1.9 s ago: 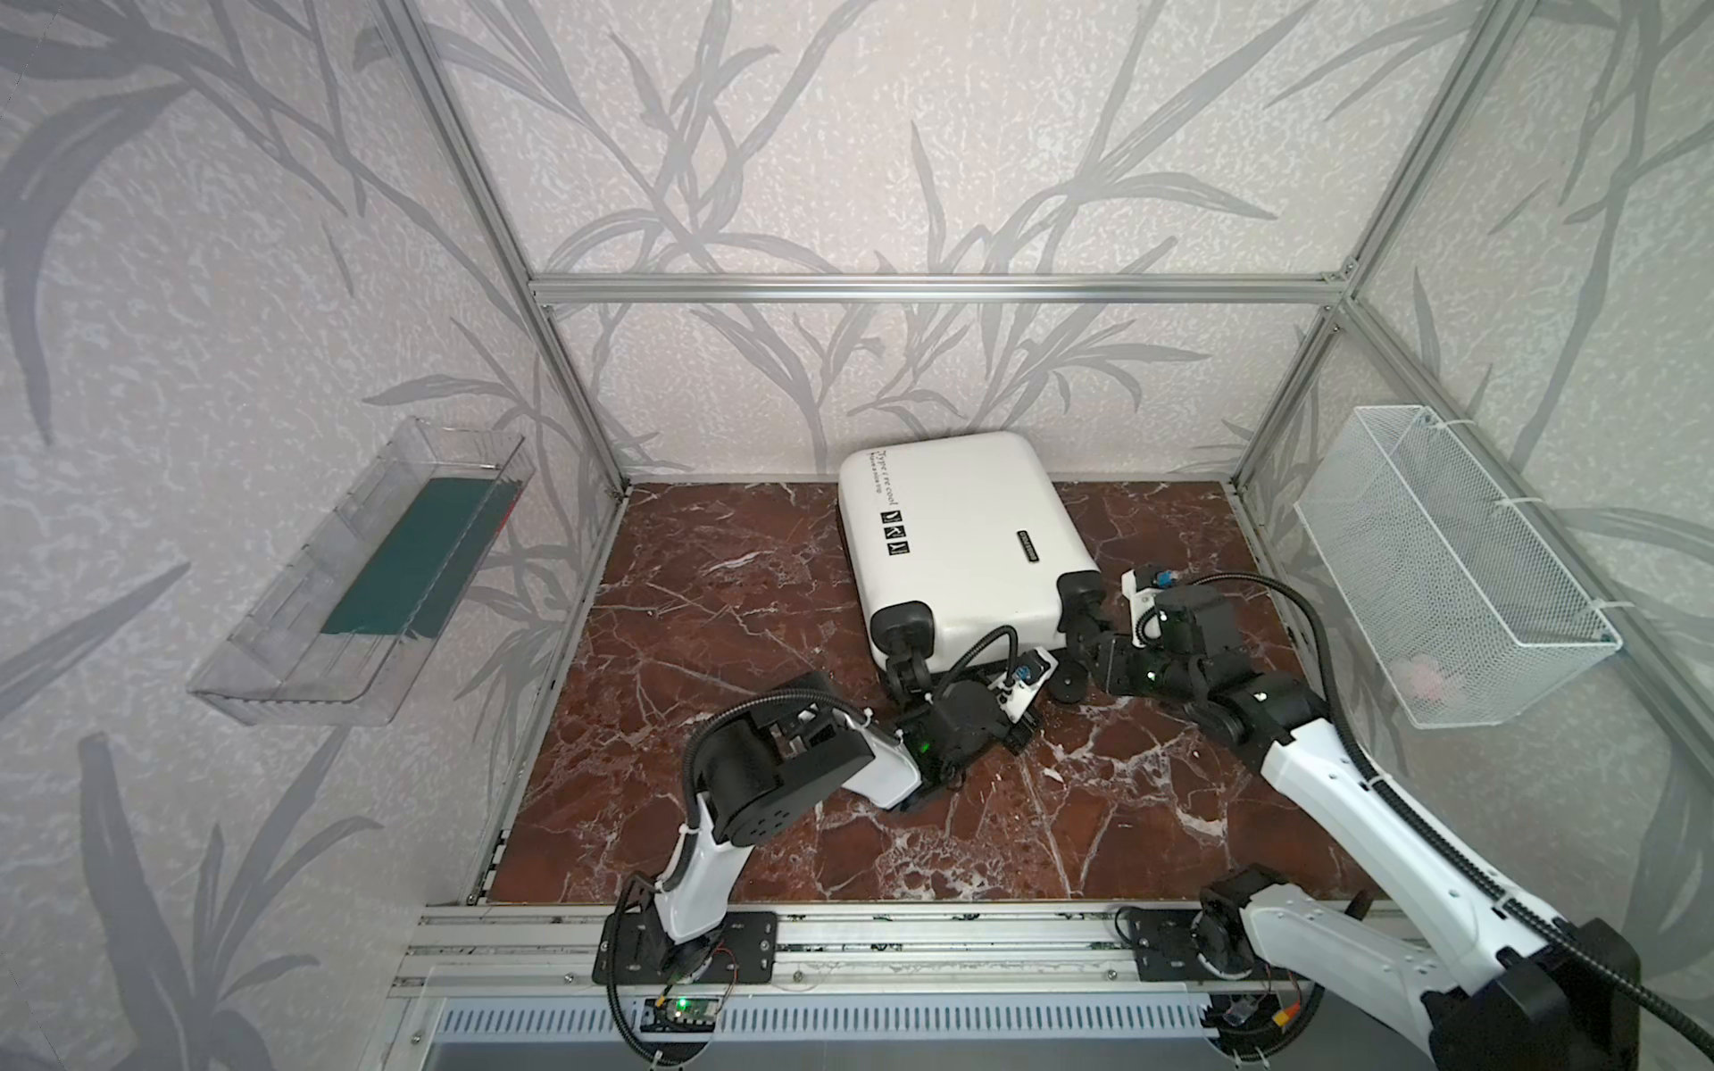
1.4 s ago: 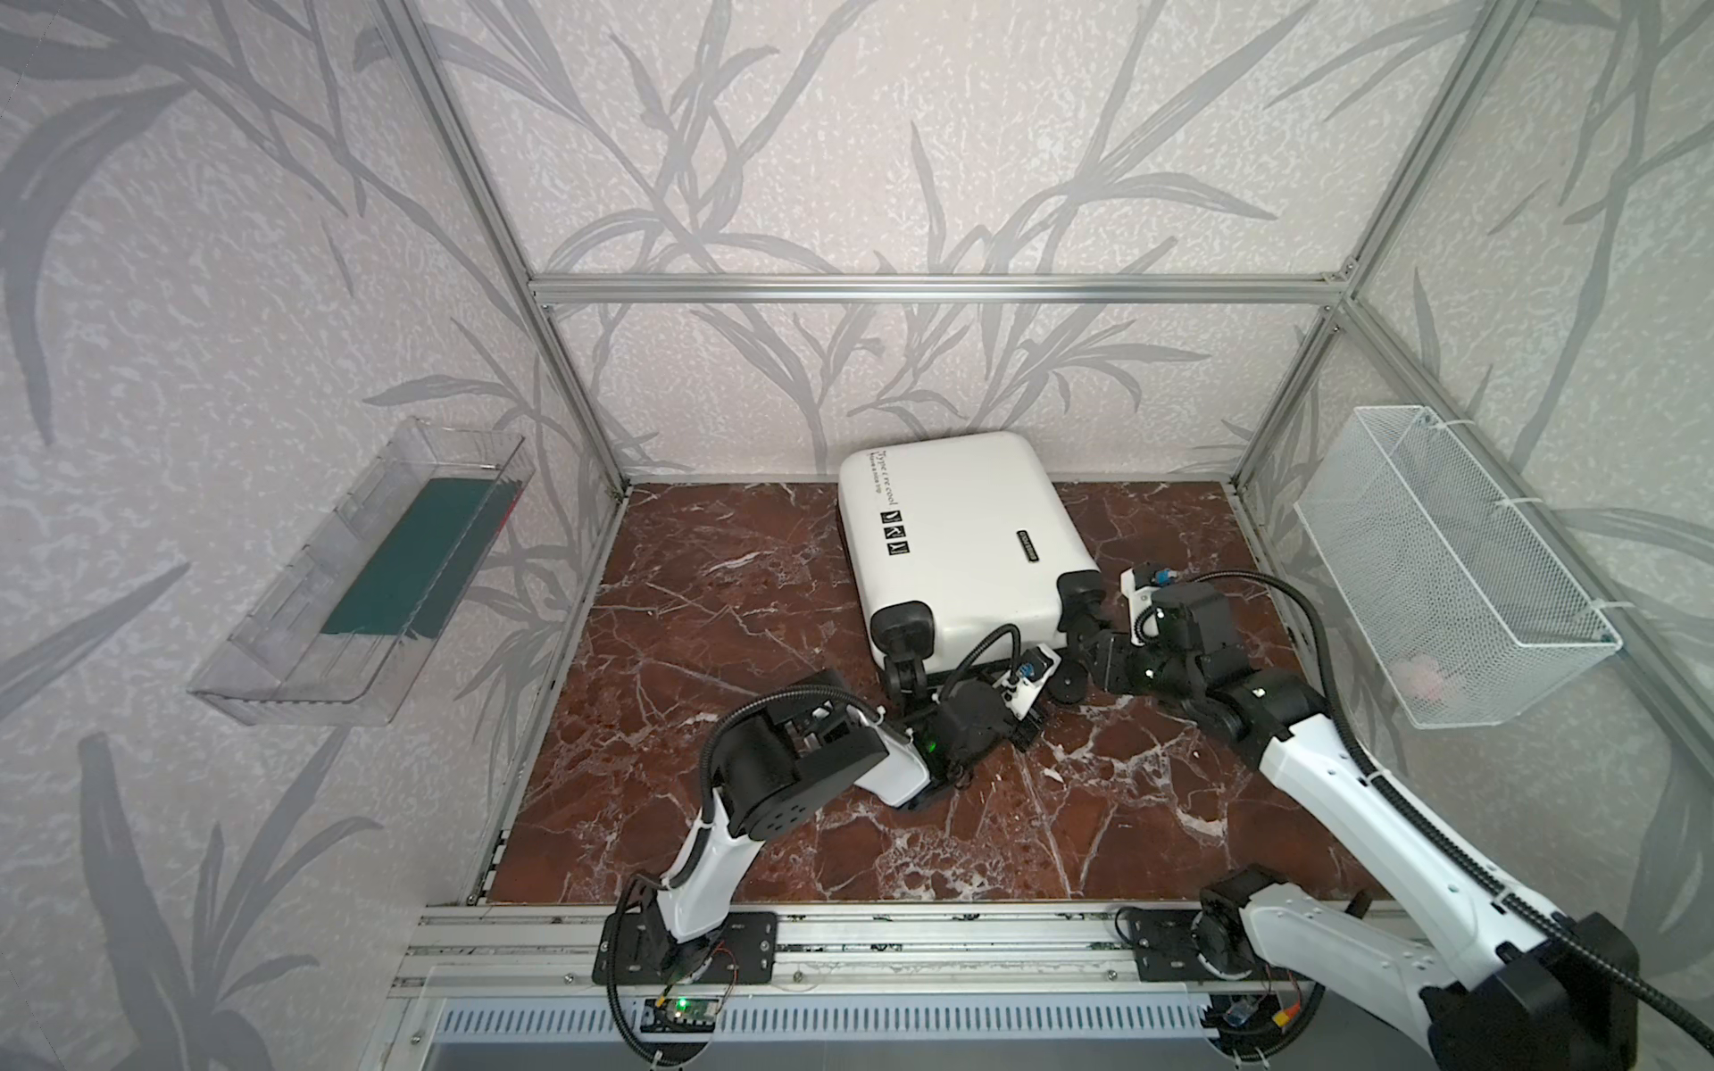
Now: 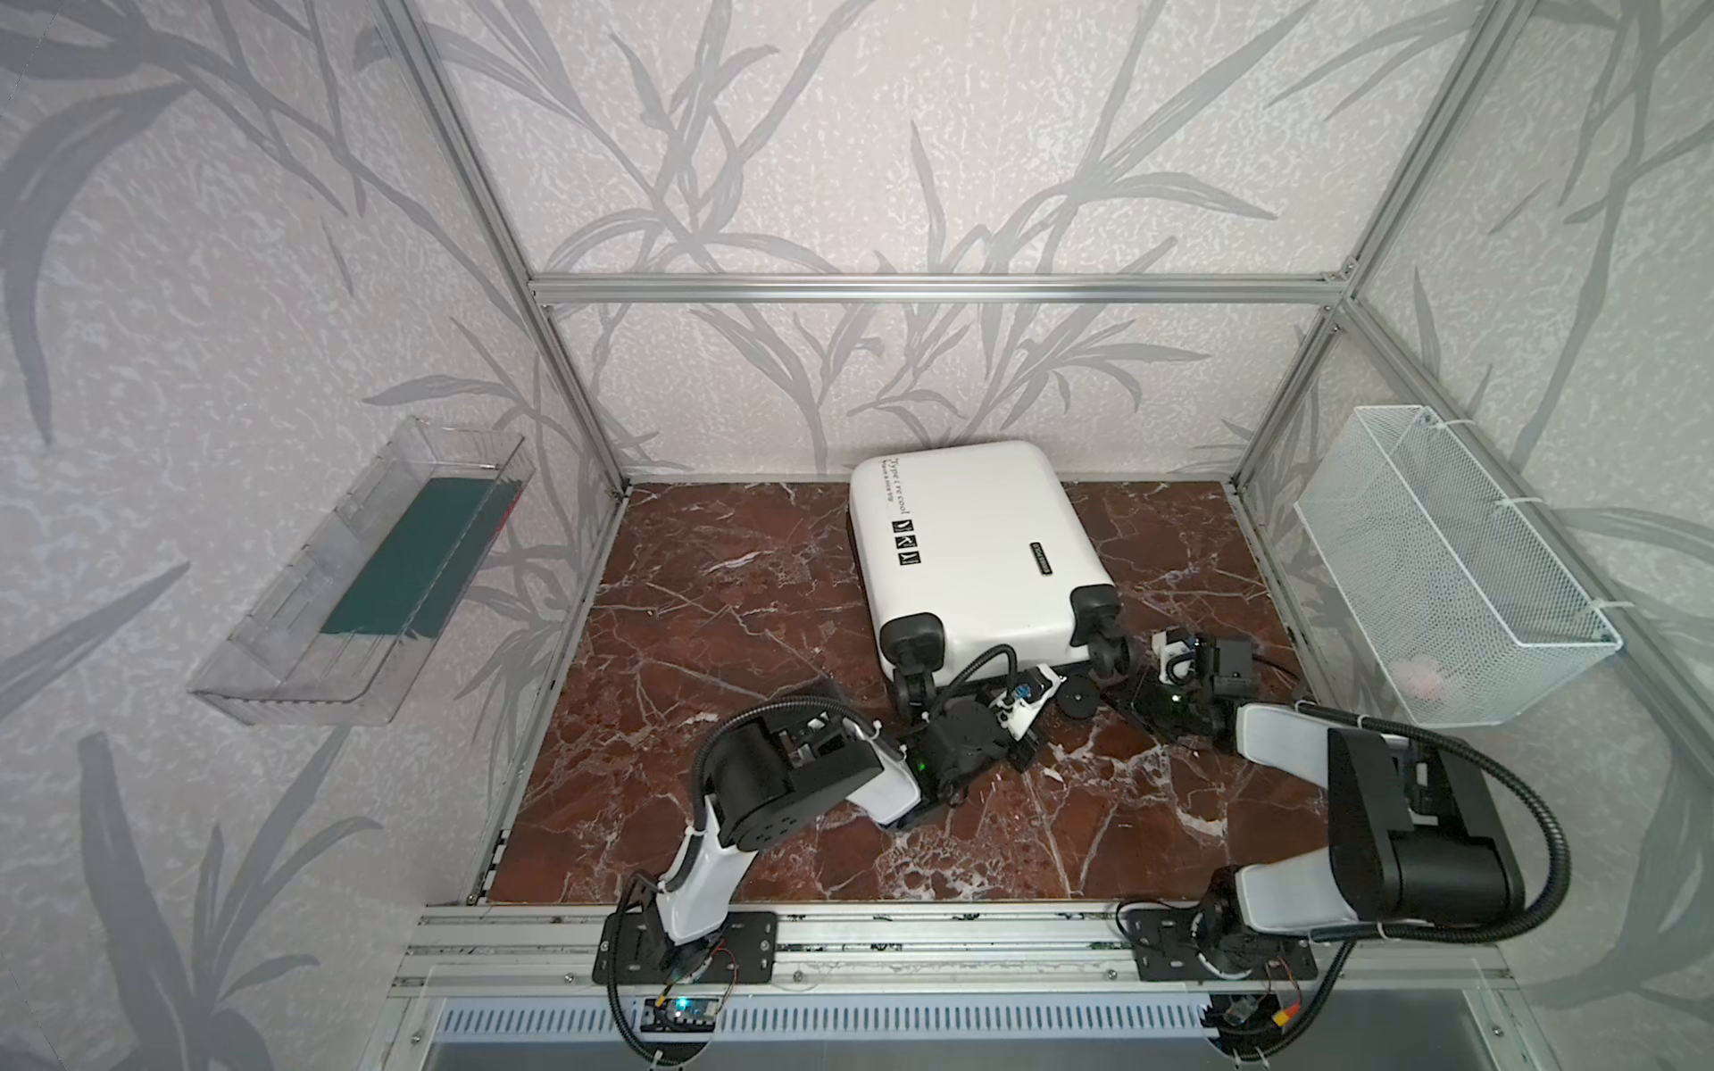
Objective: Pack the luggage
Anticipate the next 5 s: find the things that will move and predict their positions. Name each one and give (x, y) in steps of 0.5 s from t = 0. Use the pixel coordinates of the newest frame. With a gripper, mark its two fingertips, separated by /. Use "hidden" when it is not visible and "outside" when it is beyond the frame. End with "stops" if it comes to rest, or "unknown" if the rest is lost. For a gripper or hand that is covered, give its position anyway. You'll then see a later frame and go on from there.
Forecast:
white hard-shell suitcase: (980, 570) (977, 570) (965, 568) (959, 570) (959, 570) (956, 568) (946, 559) stops
left gripper: (1031, 720)/(1045, 731) (1028, 720)/(1042, 731) (1024, 716)/(1038, 727) (1028, 737)/(1045, 752) (1014, 728)/(1040, 746) (973, 695)/(1007, 705) (934, 671)/(970, 676) (934, 679)/(969, 684) (960, 703)/(988, 711) stops
right gripper: (1109, 683)/(1106, 699) (1069, 680)/(1066, 699) (1057, 674)/(1054, 693) (1064, 681)/(1061, 700) (1080, 655)/(1077, 676) (1080, 639)/(1077, 660) (1053, 639)/(1050, 662) (1060, 651)/(1056, 670) (1077, 662)/(1072, 675) (1057, 661)/(1053, 675) (1043, 664)/(1041, 679)

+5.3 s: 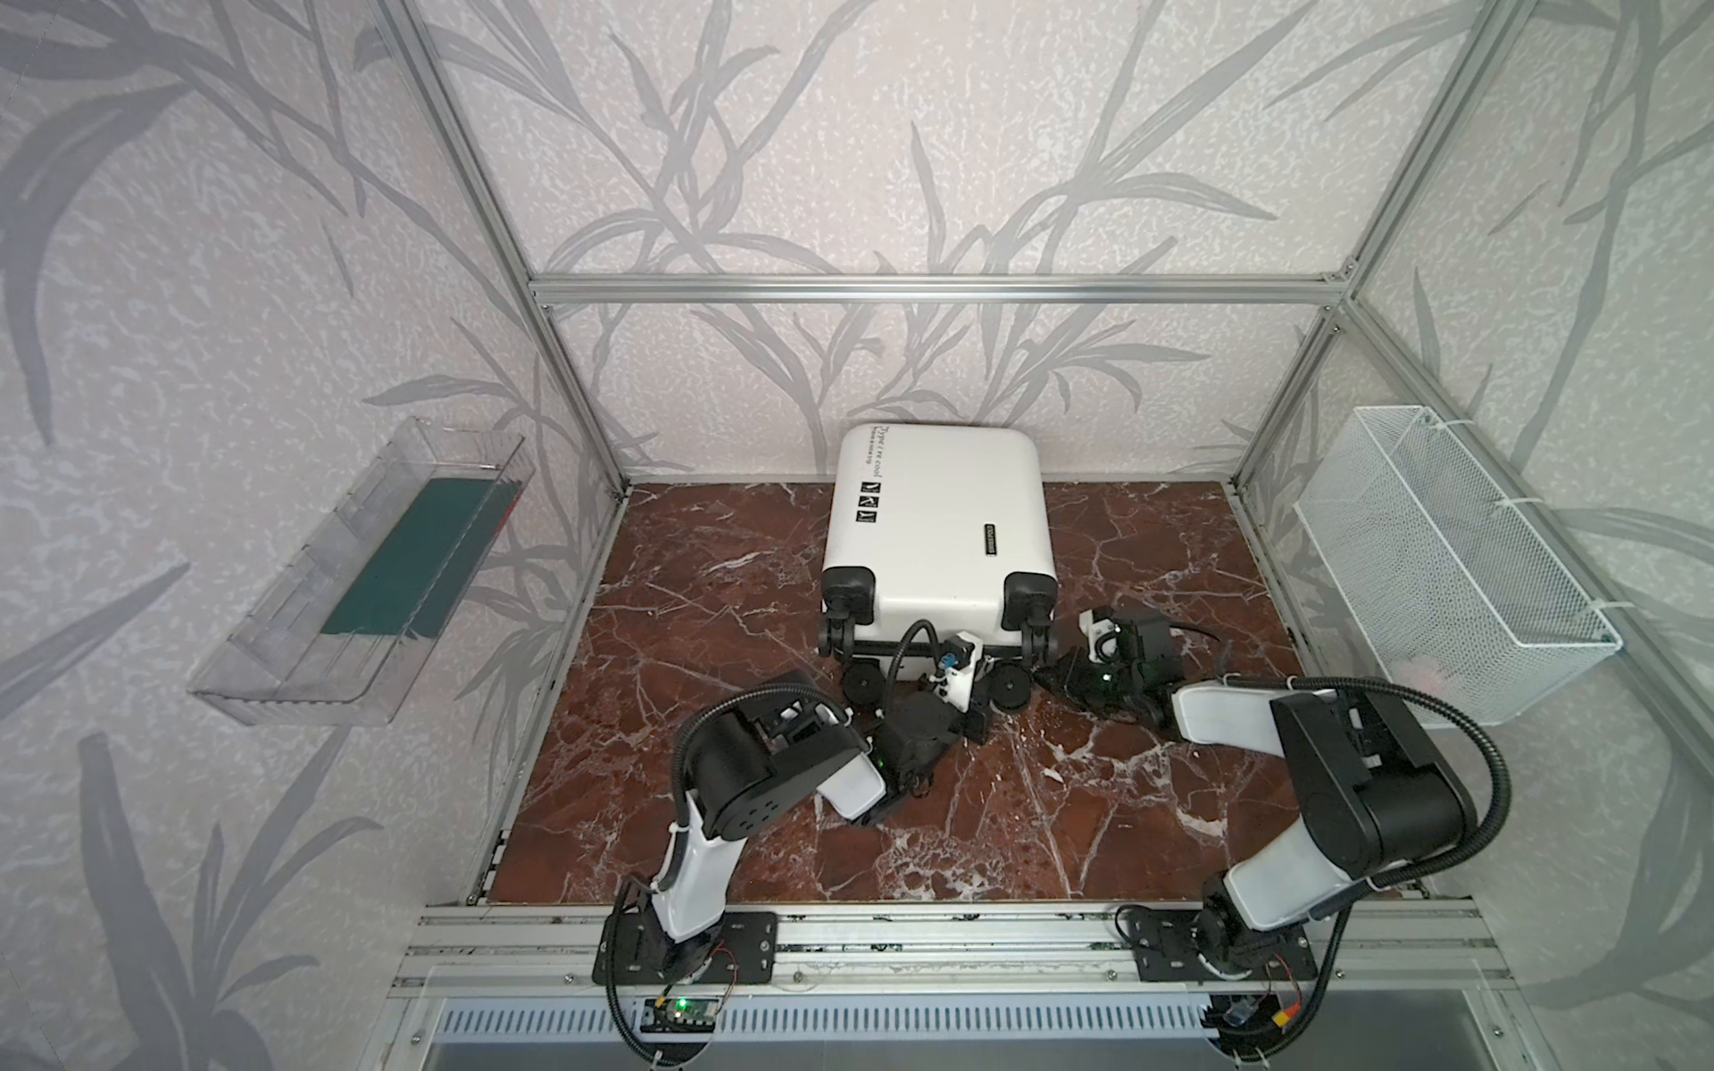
right gripper: (1039, 664)/(1036, 680) (1039, 661)/(1036, 680) (1033, 663)/(1031, 682) (1025, 667)/(1022, 686) (1020, 669)/(1018, 688) (1028, 671)/(1026, 688) (1055, 666)/(1058, 688) (1041, 661)/(1046, 691) (1020, 660)/(1023, 692) (1015, 659)/(1018, 691) (1010, 645)/(1015, 677)

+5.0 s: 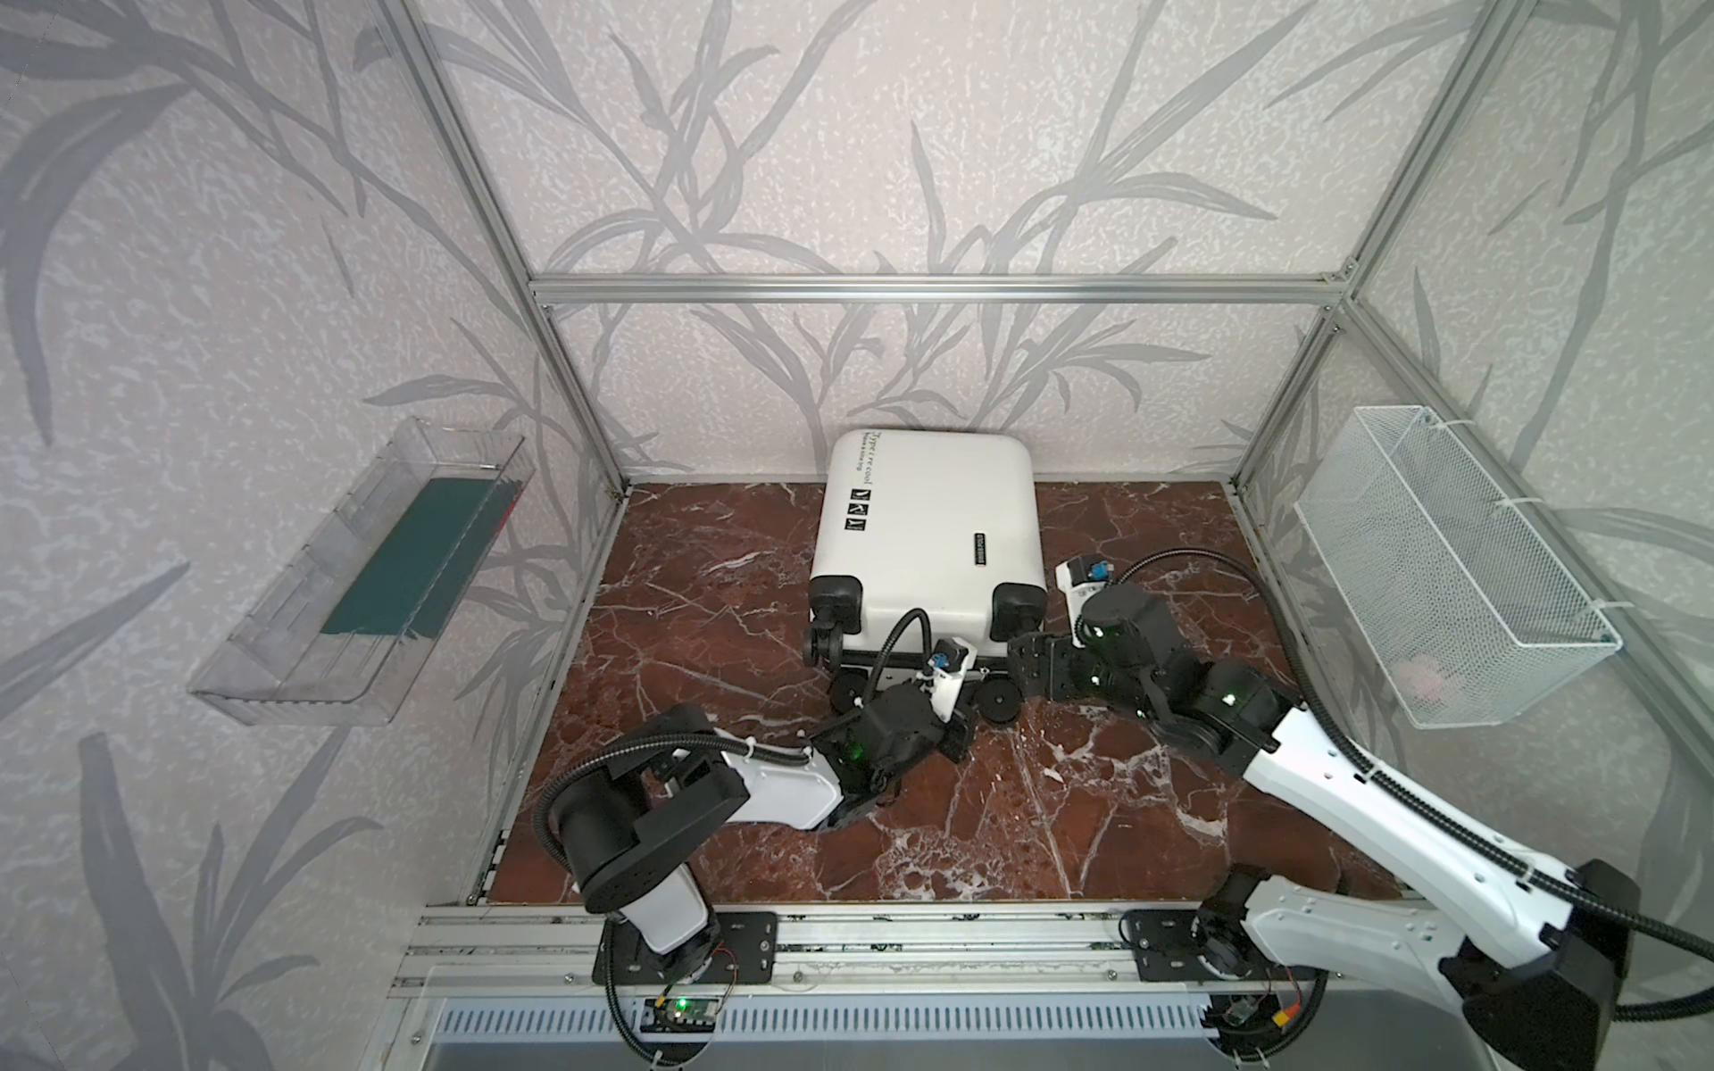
left gripper: (953, 702)/(972, 710) (953, 702)/(972, 710) (955, 703)/(973, 711) (956, 704)/(975, 712) (982, 698)/(1001, 707) (1005, 697)/(1025, 707) (1008, 698)/(1031, 707) (999, 714)/(1024, 722) (971, 693)/(1001, 696) (950, 687)/(983, 690) (937, 716)/(969, 724)
right gripper: (1010, 645)/(1015, 677) (1012, 656)/(1015, 688) (1009, 656)/(1011, 687) (1005, 656)/(1008, 686) (1004, 656)/(1007, 685) (1006, 652)/(1009, 682) (1012, 643)/(1015, 674) (1057, 623)/(1054, 656) (1088, 630)/(1082, 657) (1060, 647)/(1056, 670) (1023, 650)/(1022, 677)

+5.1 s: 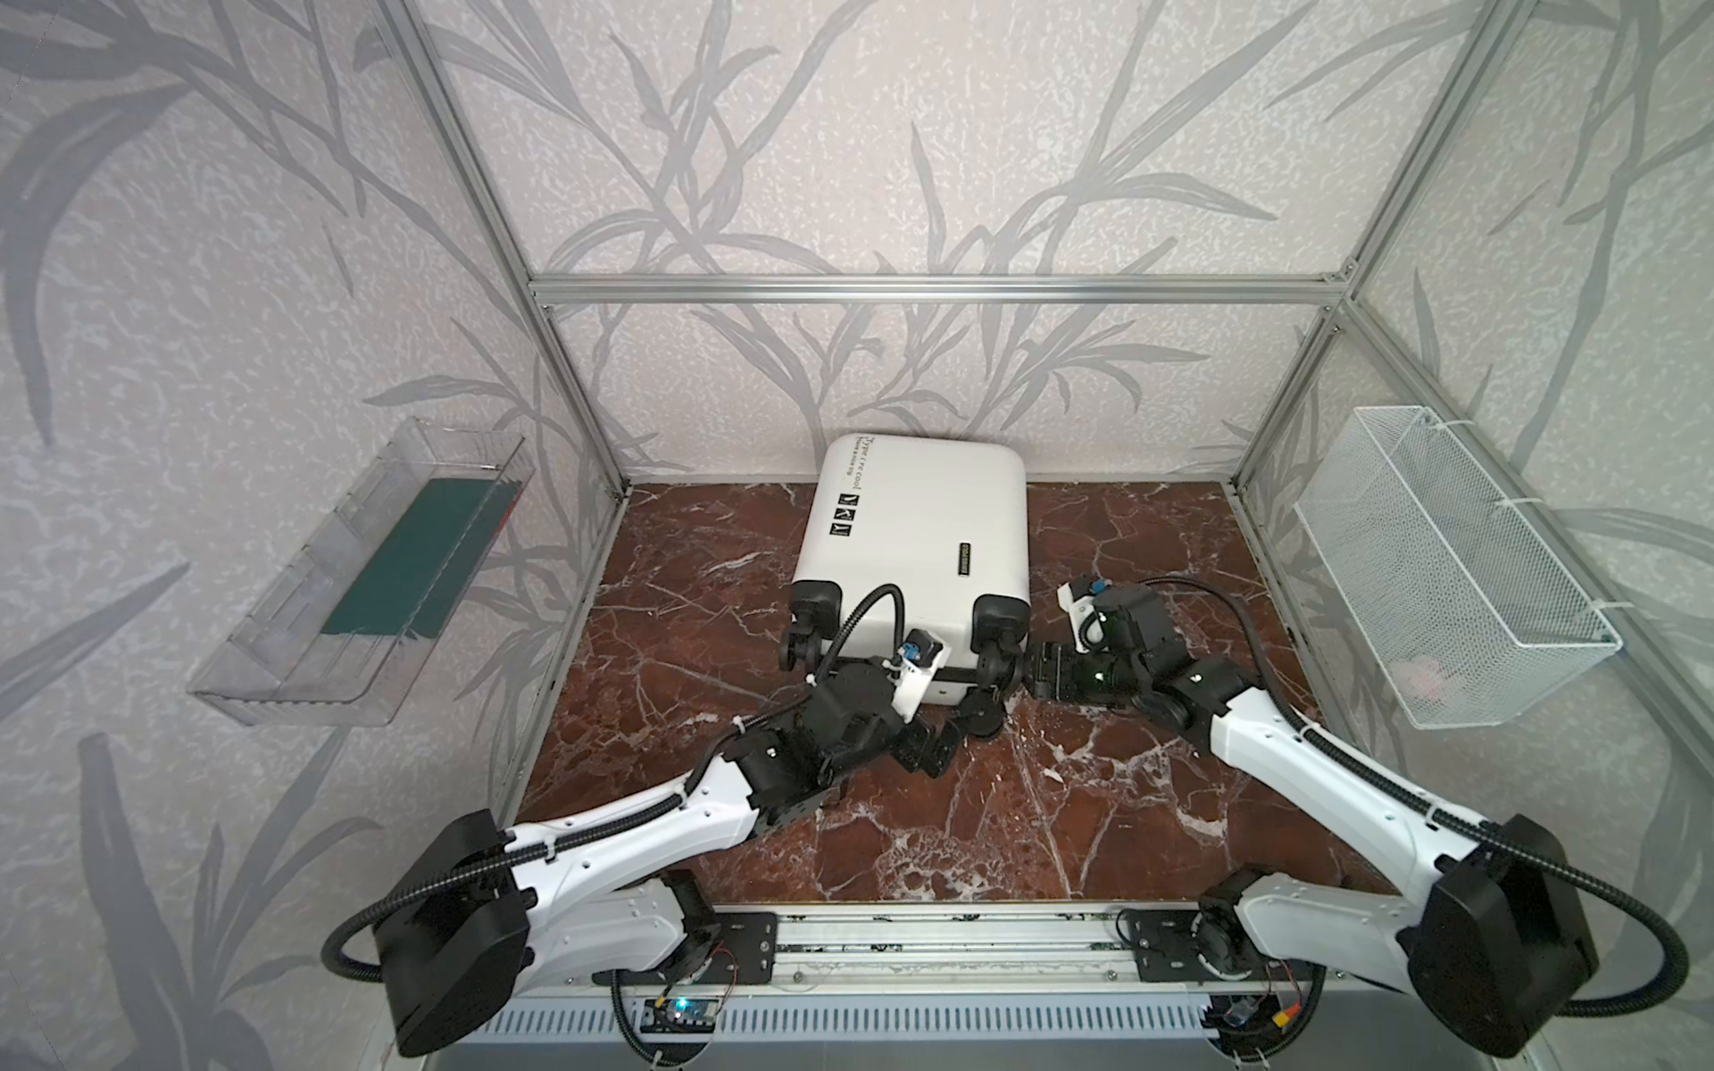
left gripper: (935, 720)/(967, 728) (958, 735)/(988, 743) (985, 727)/(1013, 737) (1007, 706)/(1031, 720) (1004, 706)/(1024, 719) (998, 706)/(1017, 719) (993, 702)/(1011, 716) stops
right gripper: (1018, 651)/(1018, 677) (1043, 672)/(1041, 692) (1048, 696)/(1046, 715) (1042, 718)/(1043, 736) (1022, 718)/(1026, 736) (1004, 716)/(1009, 735) (991, 712)/(995, 731) (984, 706)/(986, 725) (980, 704)/(983, 723) (984, 703)/(986, 722) (1010, 690)/(1012, 712)

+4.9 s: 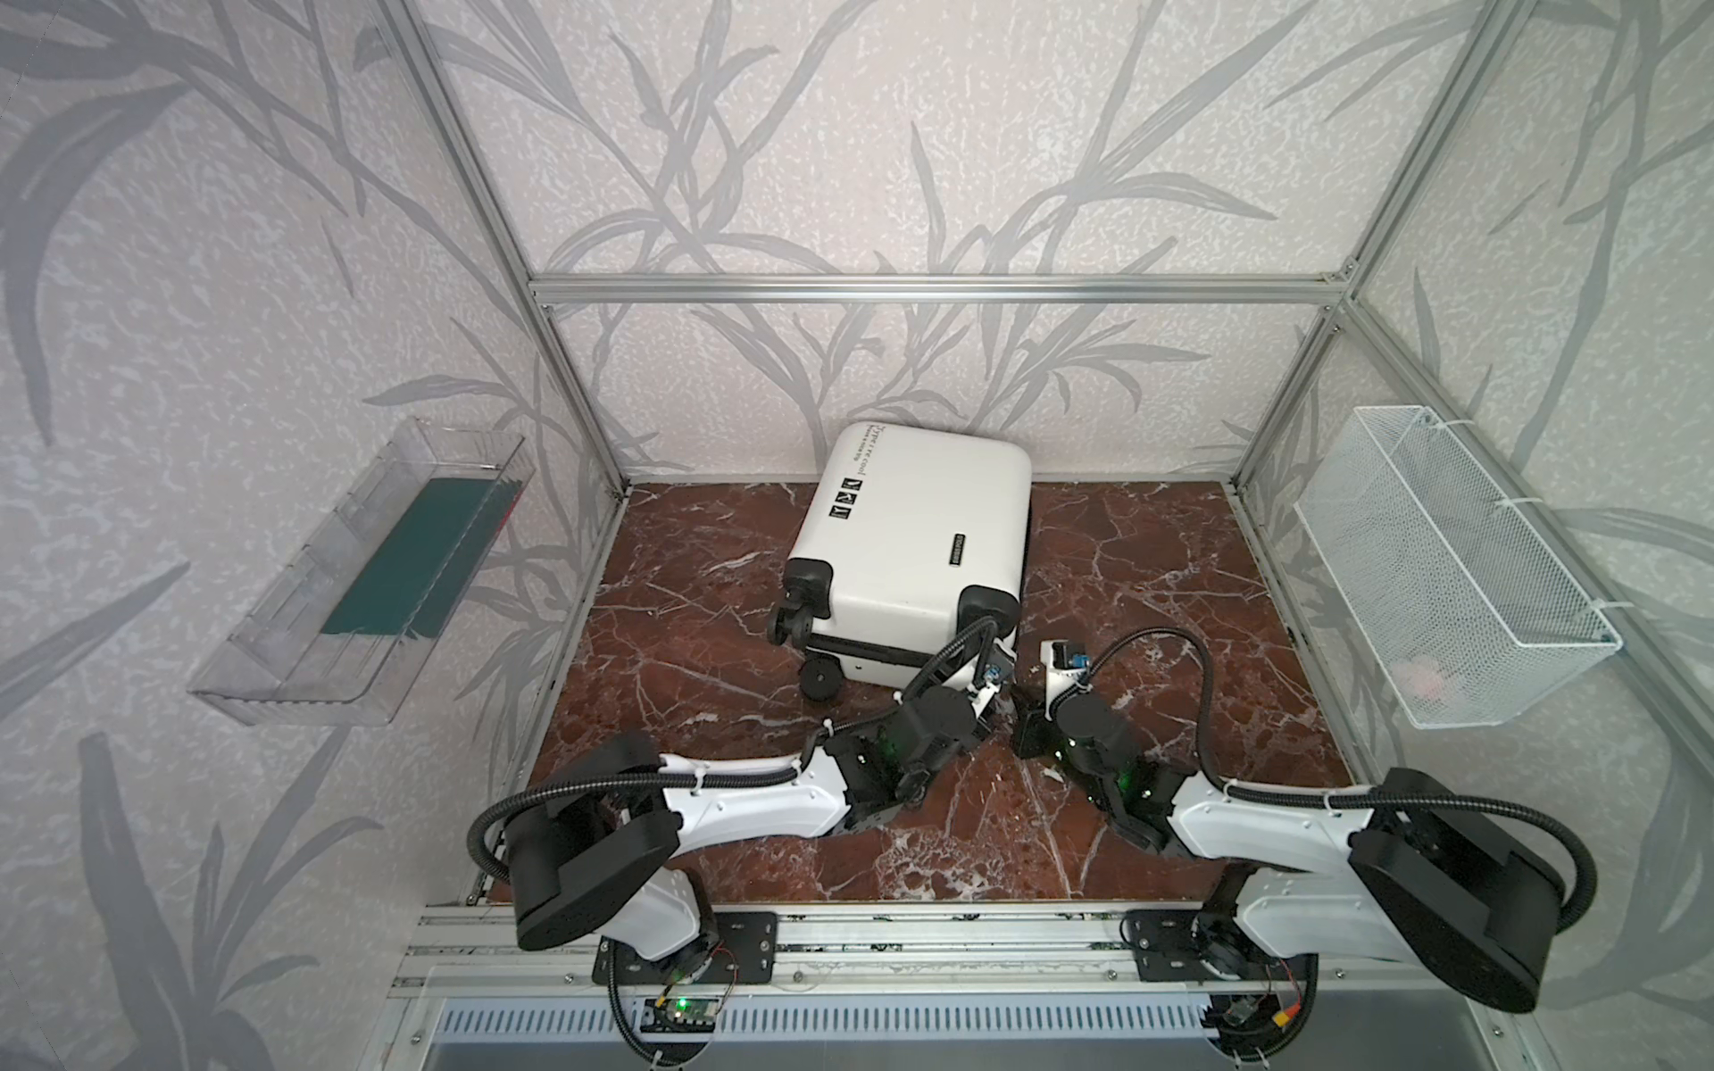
white hard-shell suitcase: (908, 562) (913, 562) (922, 569) (921, 581) stops
left gripper: (988, 696)/(1007, 710) (980, 699)/(999, 712) (958, 714)/(977, 726) (919, 736)/(940, 747) (892, 736)/(932, 747) (811, 680)/(865, 672) (816, 637)/(850, 632) (835, 623)/(867, 621) (842, 607)/(873, 609) (830, 575)/(856, 583) (831, 517)/(852, 533)
right gripper: (1007, 693)/(1010, 715) (1031, 667)/(1028, 691) (1047, 613)/(1040, 635) (1066, 557)/(1058, 576) (1093, 538)/(1082, 562) (1069, 485)/(1066, 509) (1069, 449)/(1062, 466) (1067, 437)/(1057, 450) (1048, 459)/(1038, 471) (1042, 507)/(1033, 518) (1046, 565)/(1036, 575)

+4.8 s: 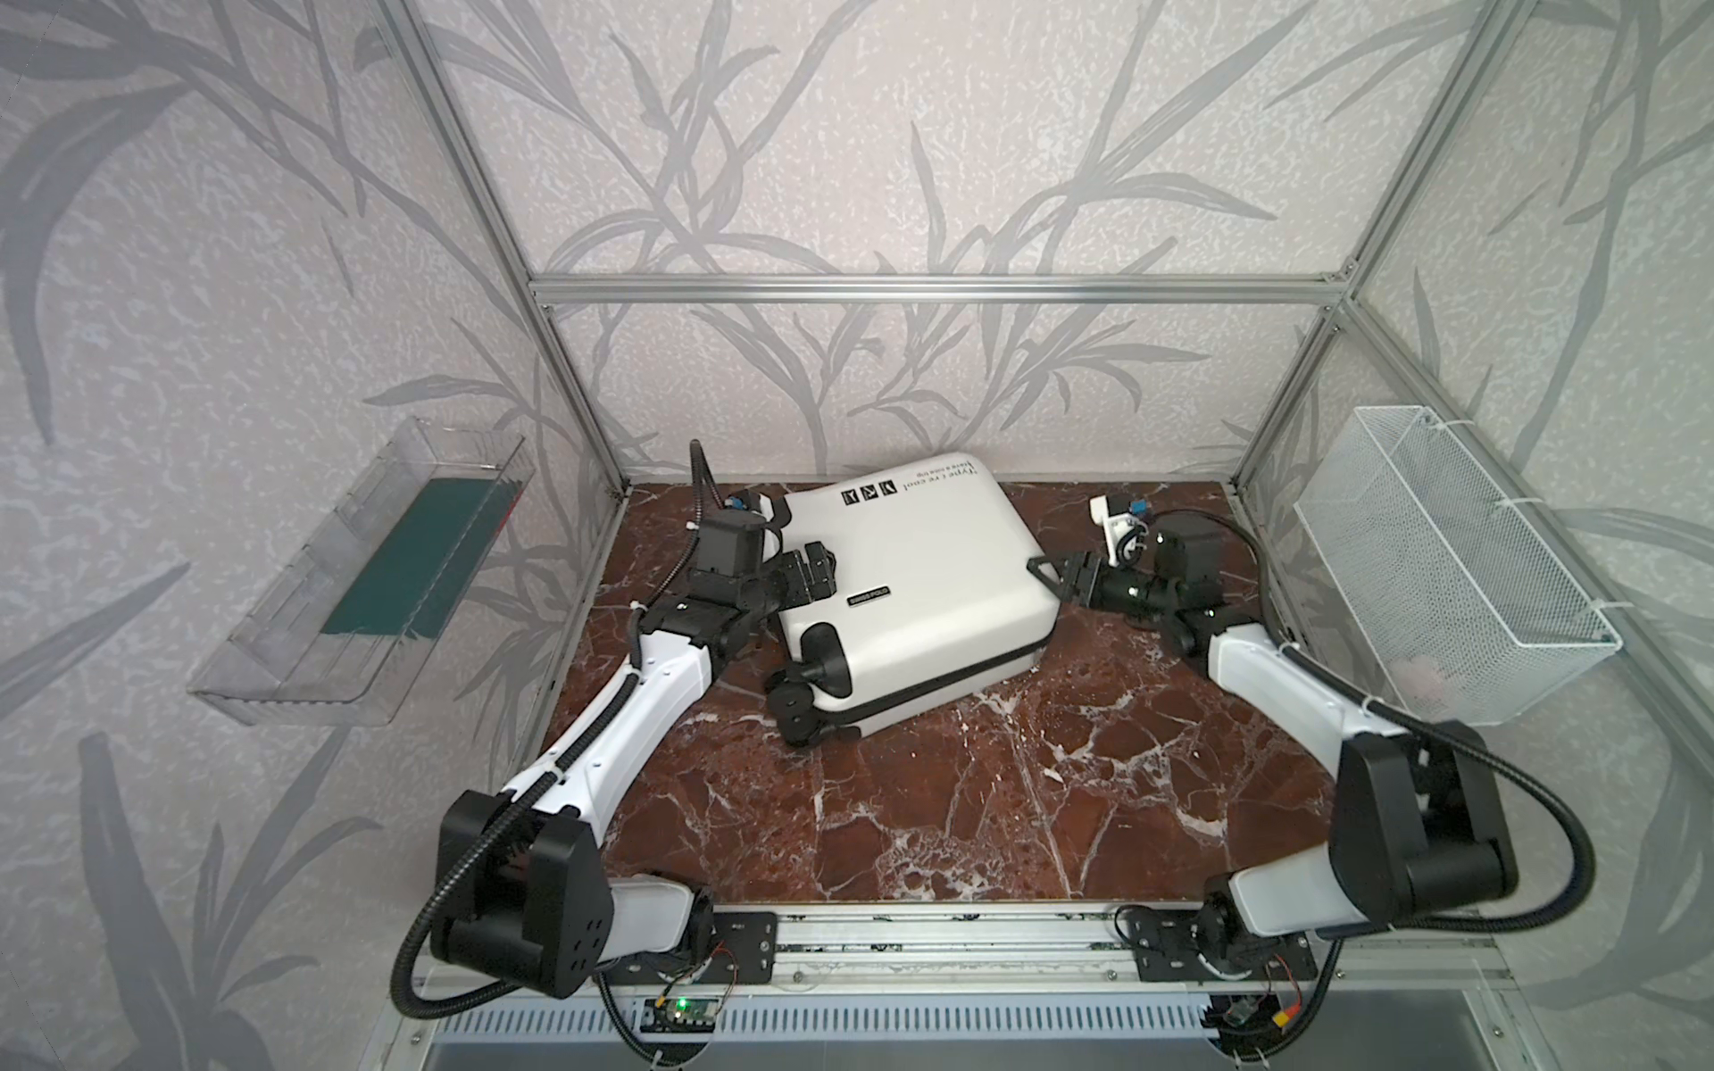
white hard-shell suitcase: (910, 594) (941, 594) (953, 594) (954, 594) (958, 594) (957, 580) (945, 573) (947, 573) stops
left gripper: (814, 546)/(833, 560) (866, 458)/(890, 481) (851, 495)/(883, 513) (832, 588)/(865, 603) (848, 593)/(883, 607) (856, 540)/(885, 554) (863, 489)/(890, 502) (833, 521)/(862, 534) (851, 554)/(880, 567) (853, 569)/(883, 580) (832, 572)/(858, 583)
right gripper: (1036, 557)/(1026, 568) (1065, 580)/(1056, 591) (1085, 506)/(1079, 521) (1067, 451)/(1056, 464) (1059, 466)/(1049, 477) (1056, 523)/(1045, 536) (1047, 584)/(1037, 594) (1064, 621)/(1054, 632) (1053, 641)/(1043, 652) (1064, 637)/(1055, 650) (1073, 616)/(1065, 629)

